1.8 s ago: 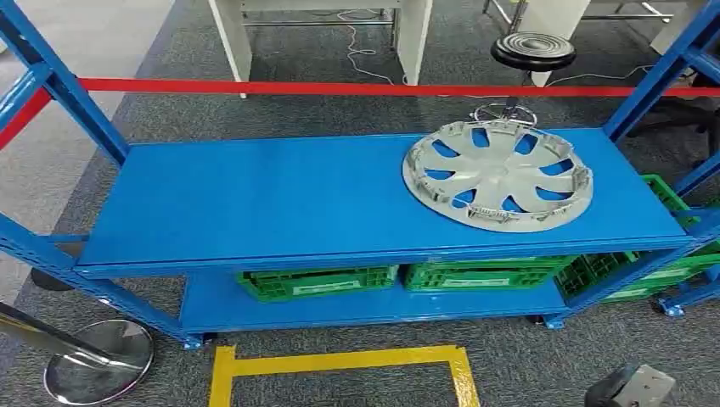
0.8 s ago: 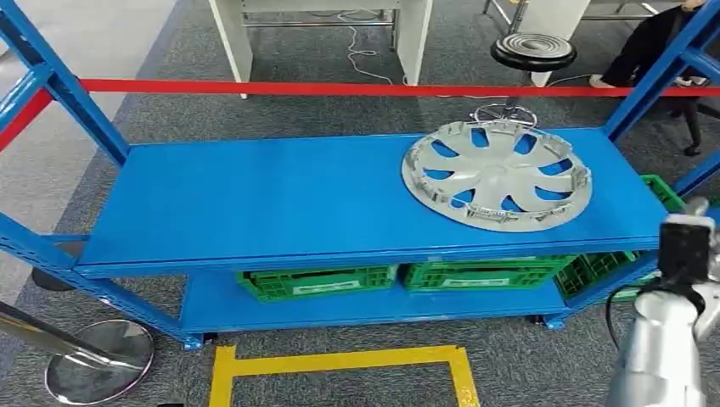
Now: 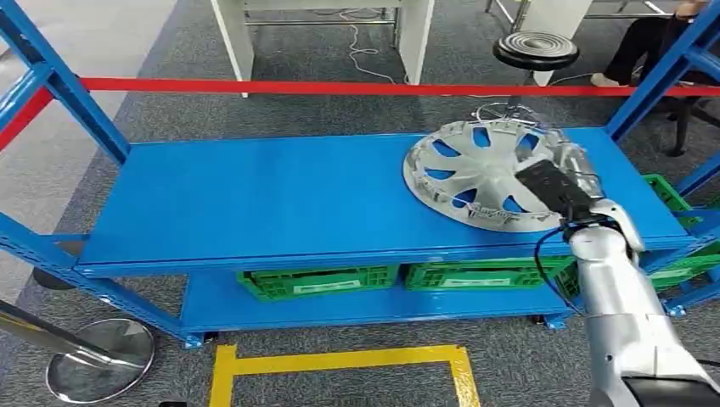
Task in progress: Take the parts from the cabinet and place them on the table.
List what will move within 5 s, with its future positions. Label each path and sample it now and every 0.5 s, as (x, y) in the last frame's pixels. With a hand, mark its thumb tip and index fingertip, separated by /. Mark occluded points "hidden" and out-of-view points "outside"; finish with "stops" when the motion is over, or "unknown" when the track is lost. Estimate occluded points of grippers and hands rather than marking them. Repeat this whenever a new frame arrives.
right robot hand: (533, 157)/(548, 130) (472, 161)/(475, 133) (458, 182)/(455, 154) (456, 203)/(451, 176) (460, 210)/(456, 186) (461, 209)/(457, 186) (461, 208)/(457, 185) (457, 208)/(451, 186) (455, 211)/(448, 187) (450, 217)/(454, 191) (446, 222)/(453, 195)

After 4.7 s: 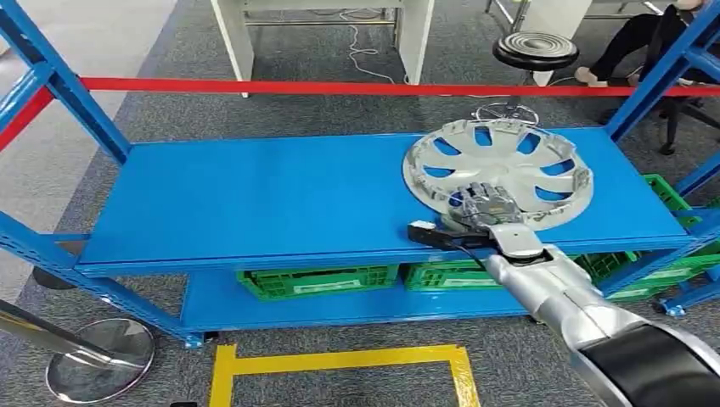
gray plastic hubcap: (497, 177) (497, 179) (497, 179) (499, 178) (498, 177) (499, 179) (505, 175) (524, 174) (540, 181) (553, 206) (566, 231)
right robot hand: (448, 219)/(457, 192) (444, 224)/(451, 197) (444, 224)/(451, 197) (450, 221)/(444, 195) (456, 219)/(441, 195) (458, 220)/(443, 197) (475, 214)/(457, 190) (507, 199)/(491, 169) (541, 193)/(525, 163) (586, 206)/(568, 170) (621, 207)/(612, 170)

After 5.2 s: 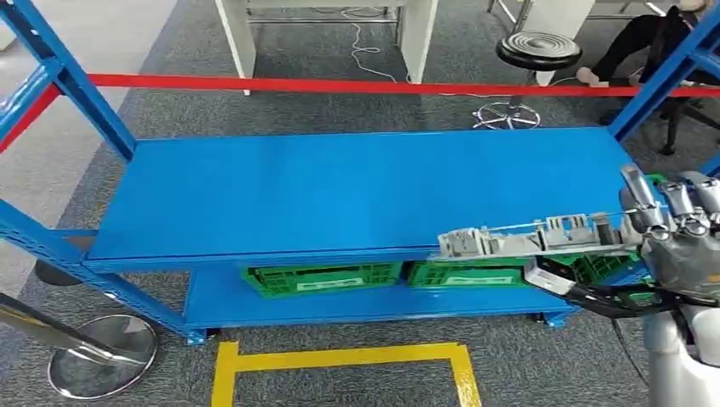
gray plastic hubcap: (571, 238) (544, 253) (540, 258) (534, 258) (533, 258) (526, 264) (539, 269) (531, 281) (524, 277) (516, 272) (509, 268)
right robot hand: (630, 202)/(628, 168) (618, 205)/(618, 177) (608, 208)/(610, 180) (600, 205)/(603, 179) (589, 202)/(590, 176) (582, 211)/(575, 186) (582, 219)/(575, 193) (584, 234)/(577, 208) (566, 230)/(558, 205) (549, 227)/(539, 201) (531, 224)/(520, 198)

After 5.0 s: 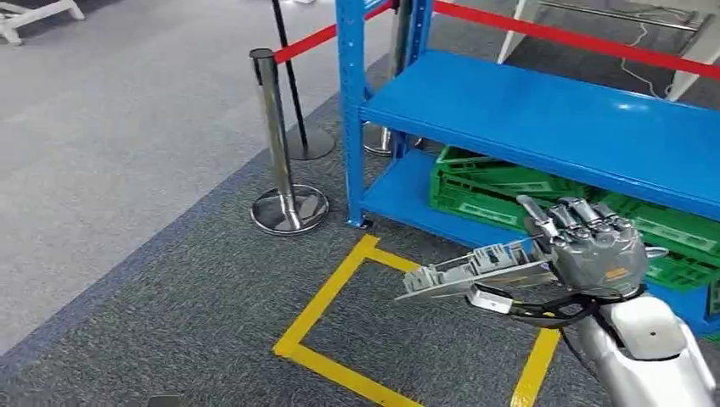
gray plastic hubcap: (509, 268) (461, 264) (482, 259) (446, 260) (464, 250) (448, 252) (432, 254) stops
right robot hand: (531, 224)/(520, 198) (501, 214)/(492, 188) (483, 204)/(473, 179) (470, 199)/(462, 176) (459, 200)/(447, 175) (451, 202)/(442, 178) (443, 203)/(437, 180) (442, 206)/(436, 183) (446, 205)/(441, 181) (447, 201)/(441, 175) (449, 200)/(444, 174)
left robot hand: outside outside outside outside outside outside outside outside (147, 383)/(76, 390) (151, 377)/(82, 385) (151, 369)/(82, 377)

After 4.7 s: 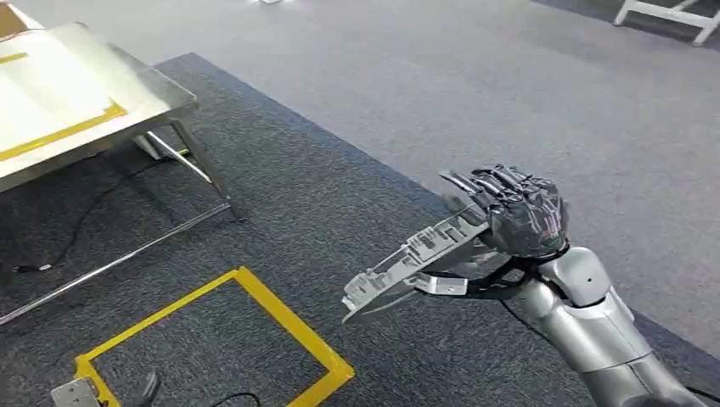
gray plastic hubcap: (433, 257) (430, 261) (428, 262) (432, 257) (435, 261) (437, 265) (440, 268) (444, 267) (449, 265) (455, 261) (490, 232)
right robot hand: (447, 199)/(440, 173) (451, 200)/(446, 174) (453, 201)/(451, 174) (450, 200)/(451, 172) (458, 201)/(464, 171) (466, 201)/(477, 170) (473, 201)/(487, 168) (474, 199)/(489, 166) (475, 198)/(490, 165) (483, 193)/(500, 159) (529, 161)/(557, 125)
left robot hand: (153, 373)/(85, 381) (150, 366)/(80, 375) (147, 360)/(75, 369) (139, 358)/(67, 365) (136, 356)/(62, 363) (134, 355)/(58, 361) stops

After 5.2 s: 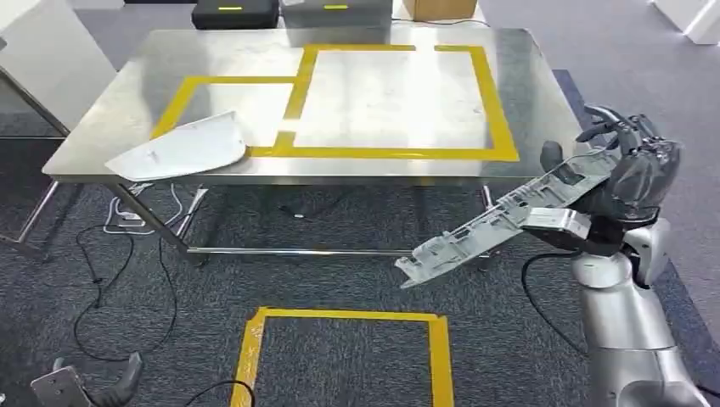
gray plastic hubcap: (510, 217) (511, 211) (510, 203) (509, 195) (508, 190) (507, 185) (506, 180) (454, 172) (403, 165) (351, 157) (314, 135)
right robot hand: (550, 145)/(584, 108) (560, 138)/(593, 101) (557, 129)/(589, 89) (554, 119)/(586, 78) (553, 109)/(584, 66) (551, 100)/(583, 55) (550, 90)/(582, 44) (486, 76)/(505, 35) (422, 63)/(429, 27) (358, 49)/(353, 18) (313, 38)/(321, 7)
left robot hand: (136, 355)/(60, 360) (134, 353)/(57, 356) (137, 349)/(61, 352) (141, 345)/(65, 347) (145, 343)/(69, 345) (148, 342)/(73, 343) (152, 341)/(78, 341) (165, 336)/(94, 334) (179, 332)/(110, 326) (192, 327)/(126, 319) (217, 328)/(153, 317)

